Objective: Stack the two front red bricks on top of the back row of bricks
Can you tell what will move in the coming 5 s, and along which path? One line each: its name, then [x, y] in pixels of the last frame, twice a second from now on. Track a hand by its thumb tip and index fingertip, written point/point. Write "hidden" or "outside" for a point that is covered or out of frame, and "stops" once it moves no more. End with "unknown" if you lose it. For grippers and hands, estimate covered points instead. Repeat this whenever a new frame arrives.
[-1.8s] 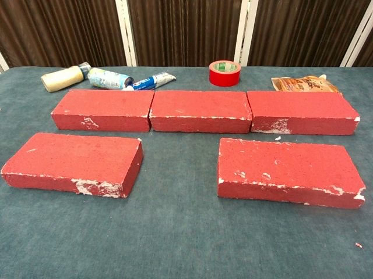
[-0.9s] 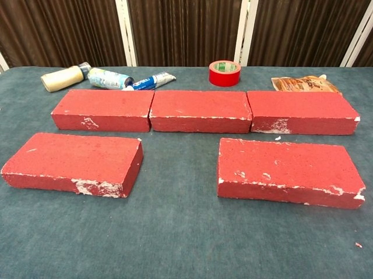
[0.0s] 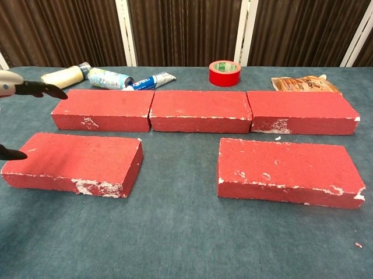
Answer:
red brick with white scuffed patch: [73, 164] [73, 164] [73, 164] [73, 164] [73, 162] [74, 160] [75, 158] [72, 156] [64, 147] [72, 113] [125, 88]
left robot hand: [27, 156]/[67, 98] [52, 161]/[85, 106] [75, 176]/[103, 125] [75, 178]/[102, 130] [78, 179]/[105, 133] [80, 180]/[106, 133] [78, 177]/[104, 130] [74, 177]/[101, 130] [66, 169]/[93, 120] [74, 135]/[100, 83] [127, 110]/[150, 59]

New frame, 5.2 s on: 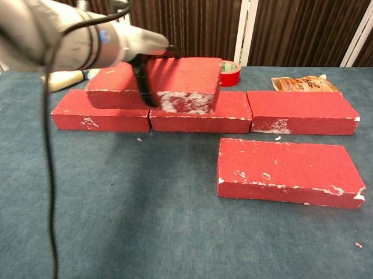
red brick with white scuffed patch: [155, 84] [158, 80] [155, 84] [148, 91] [143, 94] stops
left robot hand: [157, 106]/[179, 58] [162, 97]/[176, 56] [160, 100]/[172, 64] [154, 106]/[166, 70] [149, 109]/[162, 73] [149, 110]/[161, 74] [147, 108]/[160, 74] [145, 109]/[159, 75] [131, 89]/[142, 45] [77, 84]/[95, 34] [2, 119]/[15, 70]

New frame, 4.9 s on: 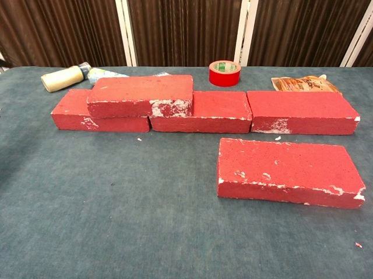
red brick with chipped edges: [289, 173] [289, 173] [289, 173] [289, 173] [289, 173] [289, 173] [289, 173] [289, 173] [287, 172] [285, 133] [276, 87]
left robot hand: [0, 116]/[13, 66] [8, 129]/[22, 84] [14, 136]/[28, 94] [17, 142]/[31, 101] [18, 146]/[32, 105] [17, 147]/[31, 107] [13, 149]/[27, 109] [13, 149]/[26, 109] [12, 149]/[25, 110] [10, 153]/[23, 114] [19, 153]/[33, 116]
right robot hand: outside [372, 108]/[338, 38] [337, 161]/[285, 90] [333, 182]/[282, 112] [325, 189]/[280, 123] [312, 195]/[271, 132] [301, 198]/[261, 137] [298, 201]/[257, 139] [292, 197]/[255, 133] [290, 154]/[259, 91] [279, 105]/[254, 47]

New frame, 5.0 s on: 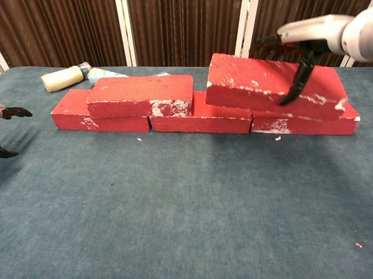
red brick with chipped edges: [276, 87] [265, 65] [265, 83] [268, 92] [259, 90] [254, 90] [247, 90] [244, 93] stops
left robot hand: [19, 153]/[33, 116] [27, 153]/[40, 116] [26, 154]/[38, 117] [28, 154]/[40, 118] [31, 152]/[42, 117] [31, 153]/[42, 118] [25, 154]/[37, 118] [27, 152]/[38, 117] [27, 154]/[38, 119] [26, 155]/[37, 119] [24, 157]/[35, 121]
right robot hand: [279, 105]/[254, 47] [270, 81]/[237, 35] [271, 98]/[237, 54] [273, 106]/[241, 64] [264, 103]/[234, 62] [258, 103]/[230, 63] [252, 103]/[224, 63] [249, 106]/[221, 67] [249, 108]/[221, 69] stops

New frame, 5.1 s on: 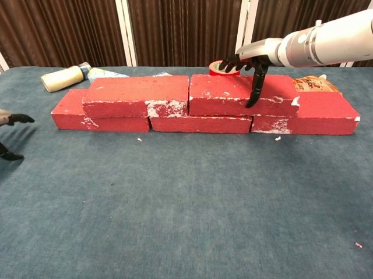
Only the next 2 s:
left robot hand: [24, 158]/[34, 121] [25, 153]/[36, 118] [23, 146]/[35, 107] [8, 133]/[15, 90] [0, 128]/[3, 84]
right robot hand: [246, 107]/[219, 69] [265, 90]/[243, 45] [321, 61]/[309, 0] outside outside

